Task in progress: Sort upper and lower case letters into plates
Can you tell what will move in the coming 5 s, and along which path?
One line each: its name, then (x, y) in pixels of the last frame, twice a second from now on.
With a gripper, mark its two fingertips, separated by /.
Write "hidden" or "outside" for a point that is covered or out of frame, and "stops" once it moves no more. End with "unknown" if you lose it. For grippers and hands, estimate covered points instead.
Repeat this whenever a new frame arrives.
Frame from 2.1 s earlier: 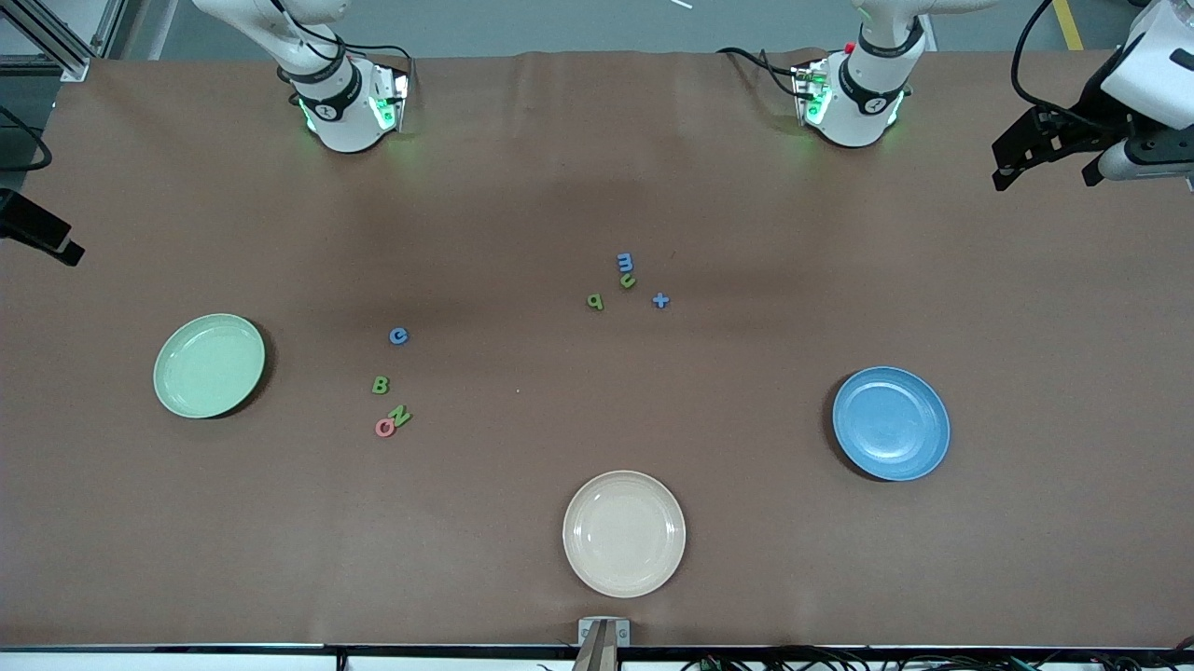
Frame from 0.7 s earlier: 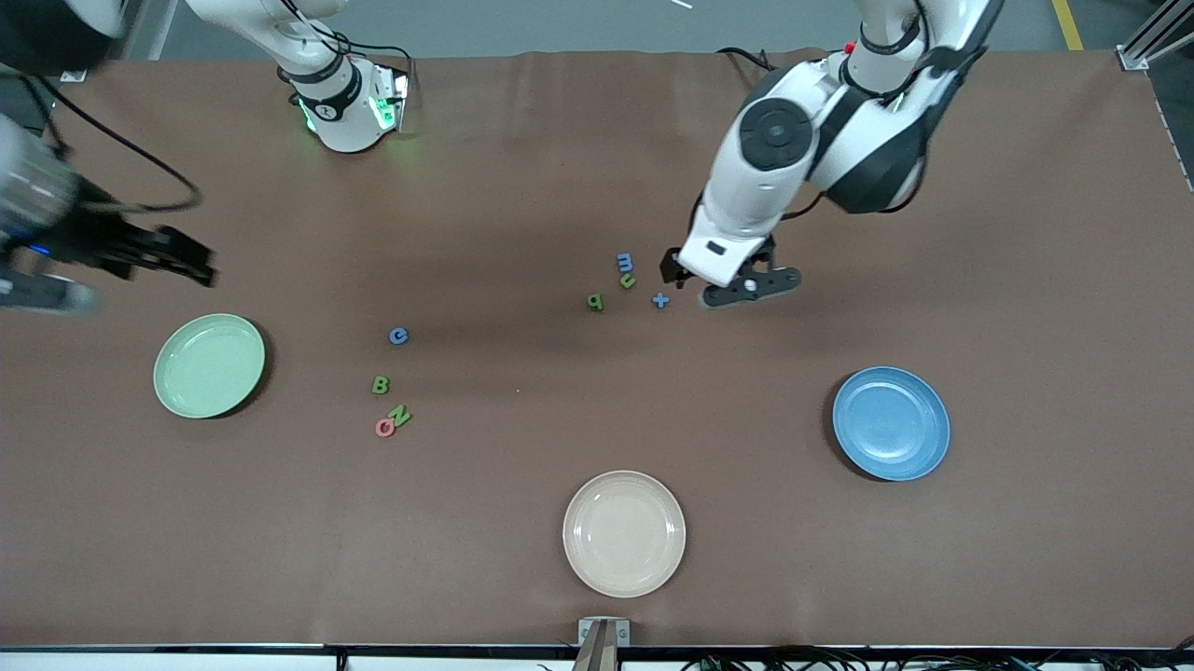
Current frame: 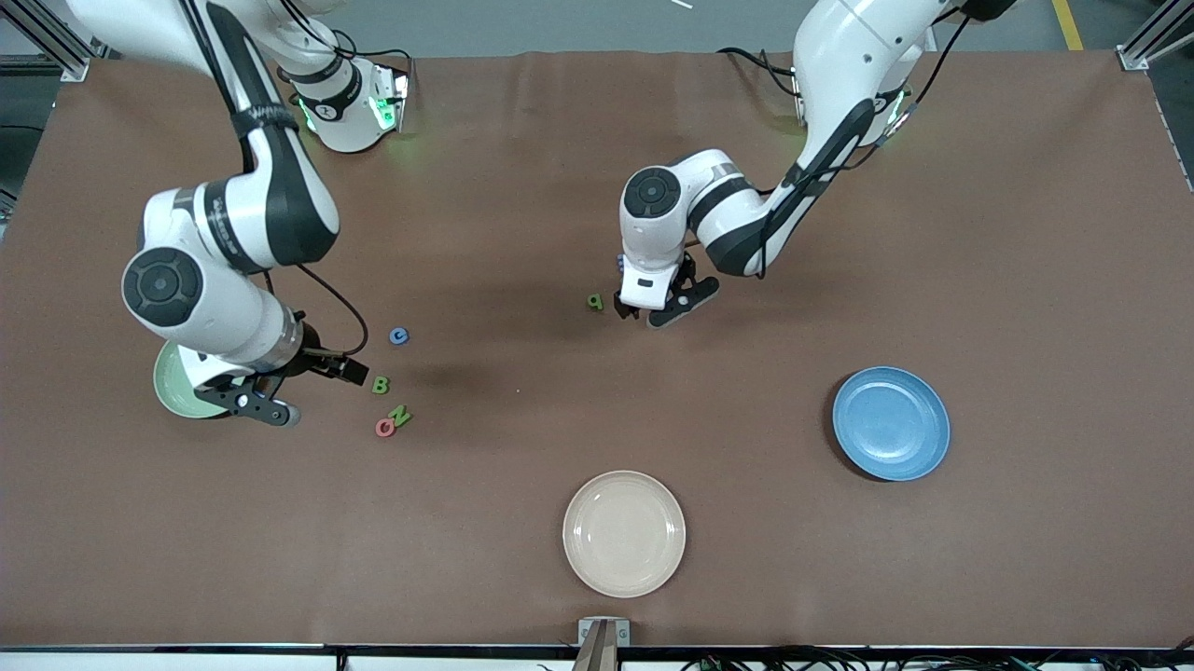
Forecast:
robot's left gripper: (634, 313)/(673, 289) (641, 315)/(671, 290) (646, 308)/(666, 288) (656, 307)/(667, 296) (668, 323)/(678, 314) (796, 381)/(807, 372) (871, 405)/(884, 398) (882, 422)/(908, 408) (760, 381)/(805, 360) (655, 302)/(698, 290) (607, 260)/(641, 253)
robot's right gripper: (304, 358)/(358, 376) (312, 390)/(351, 417) (353, 412)/(388, 443) (358, 426)/(391, 453) (372, 422)/(400, 443) (379, 421)/(399, 437) (379, 422)/(393, 433) (303, 418)/(321, 426) (203, 366)/(222, 370) (165, 345)/(183, 345) (186, 349)/(203, 349)

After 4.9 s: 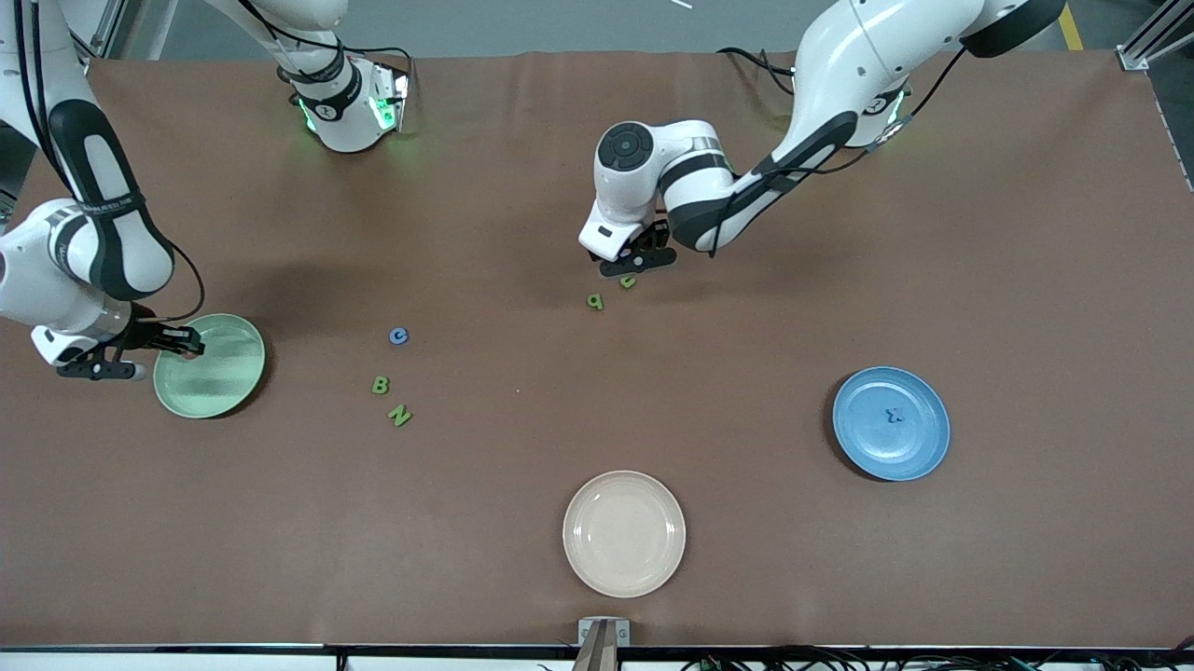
robot's left gripper: (609, 261)/(644, 254) (607, 264)/(638, 257) (611, 262)/(636, 257) (620, 268)/(633, 265) (670, 325)/(683, 319) (807, 382)/(821, 378) (894, 411)/(910, 407) (859, 410)/(901, 401) (724, 347)/(772, 332) (641, 296)/(679, 276) (619, 293)/(645, 272)
robot's right gripper: (182, 349)/(200, 349) (194, 343)/(216, 344) (193, 341)/(236, 350) (299, 362)/(337, 391) (356, 401)/(388, 435) (369, 407)/(398, 438) (397, 406)/(422, 432) (395, 398)/(420, 423) (399, 403)/(417, 421) (393, 405)/(410, 422) (394, 410)/(406, 422)

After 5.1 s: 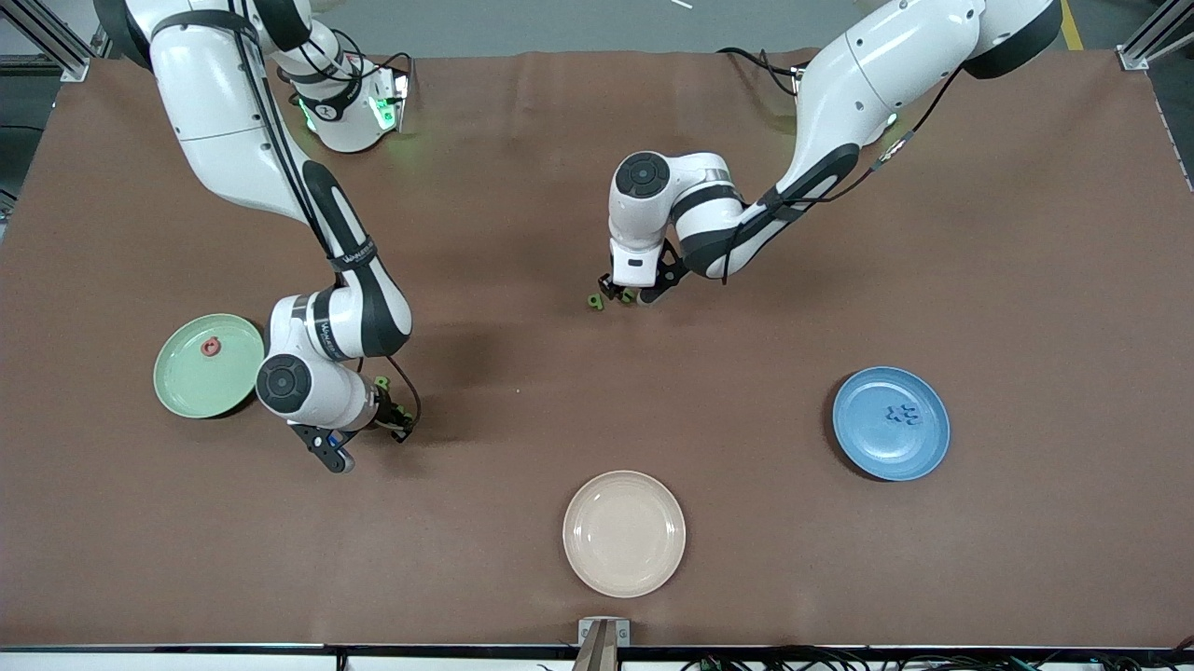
green letter N: (399, 416) hidden hidden hidden (237, 349) hidden hidden hidden hidden (237, 349) (237, 349)
green letter u: (627, 296) hidden hidden hidden hidden hidden hidden hidden (881, 408) stops
robot's left gripper: (617, 294)/(643, 273) (617, 300)/(638, 279) (619, 303)/(633, 289) (631, 318)/(639, 309) (745, 388)/(756, 380) (847, 413)/(860, 407) (875, 416)/(894, 410) (798, 405)/(847, 391) (654, 333)/(703, 326) (592, 306)/(635, 299) (576, 309)/(612, 303)
robot's right gripper: (394, 410)/(405, 422) (340, 396)/(354, 406) (245, 364)/(261, 368) (212, 351)/(228, 351) (226, 346)/(241, 346) (217, 347)/(248, 347) (236, 366)/(283, 365) (309, 385)/(357, 387) (345, 389)/(391, 393) (361, 380)/(391, 383) (372, 382)/(388, 383)

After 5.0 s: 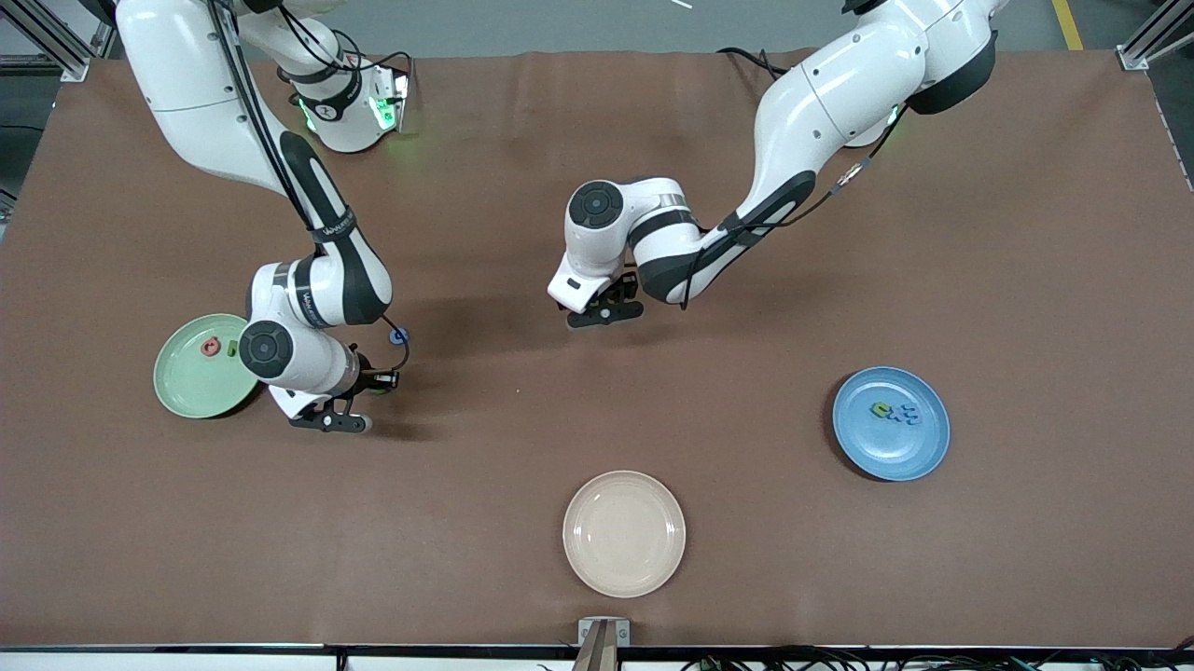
robot's left gripper: (576, 309)/(612, 303) (578, 305)/(605, 300) (582, 300)/(597, 298) (624, 343)/(638, 340) (765, 409)/(780, 405) (859, 416)/(874, 413) (877, 422)/(907, 415) (900, 437)/(963, 432) (926, 410)/(998, 401) (912, 374)/(990, 366) (910, 336)/(987, 330)
robot's right gripper: (372, 382)/(388, 383) (365, 383)/(378, 385) (237, 366)/(252, 366) (155, 361)/(169, 360) (174, 373)/(188, 372) (178, 378)/(191, 377) (179, 380)/(206, 377) (186, 357)/(233, 363) (291, 327)/(327, 356) (360, 316)/(388, 351) (369, 321)/(395, 353)

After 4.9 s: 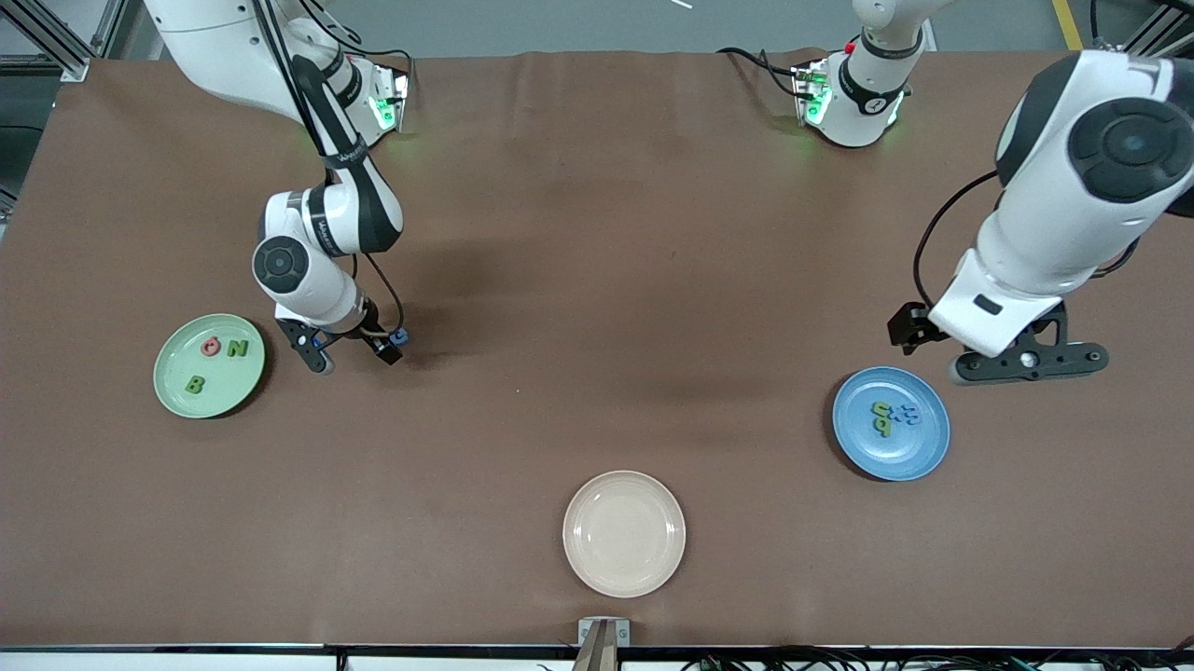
blue letter G: (397, 335) (397, 335) (397, 335) (397, 335) (397, 335) hidden hidden hidden hidden hidden (220, 386)
robot's left gripper: (906, 347)/(983, 341) (944, 285)/(1024, 282) (994, 235)/(1075, 235) (1003, 221)/(1086, 221) (1013, 214)/(1097, 213) (1009, 209)/(1093, 208) (999, 206)/(1083, 207) (990, 206)/(1073, 208) (994, 202)/(1078, 204) (980, 208)/(1063, 211) (976, 210)/(1058, 213)
robot's right gripper: (367, 319)/(394, 353) (377, 324)/(399, 351) (385, 325)/(403, 347) (393, 332)/(404, 344) (394, 324)/(406, 336) (255, 331)/(272, 340) (168, 354)/(185, 358) (191, 380)/(208, 383) (204, 384)/(220, 387) (193, 373)/(233, 380) (175, 332)/(227, 339)

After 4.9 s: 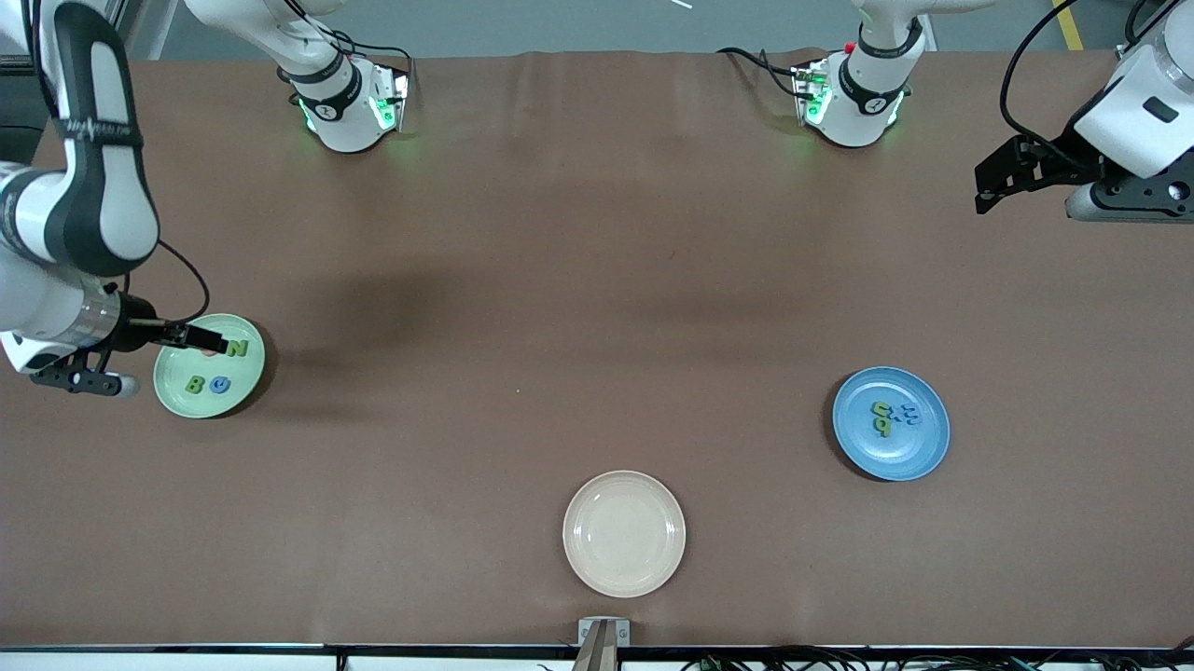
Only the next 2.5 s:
robot's right gripper: (173, 339)/(224, 346) (88, 273)/(153, 278) (54, 262)/(122, 268) (46, 262)/(117, 267) (33, 252)/(109, 257) (25, 243)/(101, 248)

